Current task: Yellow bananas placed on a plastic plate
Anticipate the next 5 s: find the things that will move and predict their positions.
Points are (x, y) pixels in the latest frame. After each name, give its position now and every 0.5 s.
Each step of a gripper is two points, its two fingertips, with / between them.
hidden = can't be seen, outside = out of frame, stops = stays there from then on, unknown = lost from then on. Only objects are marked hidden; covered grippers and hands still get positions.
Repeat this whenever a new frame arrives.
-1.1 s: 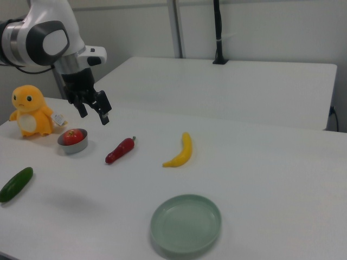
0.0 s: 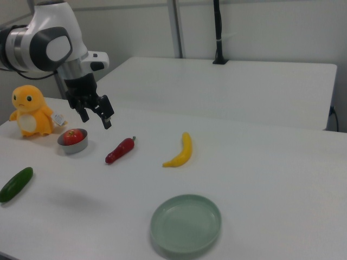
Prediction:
yellow banana: (184, 153) (184, 153) (184, 153) (184, 153) (184, 150) (184, 147) (181, 150) (174, 166) (179, 189) (182, 195) (185, 213)
gripper: (108, 128)/(88, 122) (141, 130)/(120, 125) (182, 148)/(161, 145) (194, 155)/(174, 151) (191, 158)/(181, 156) (190, 156)/(183, 155) (187, 153)/(180, 152) (184, 168)/(175, 167) (191, 190)/(182, 190) (196, 198)/(186, 198) (201, 196)/(178, 195)

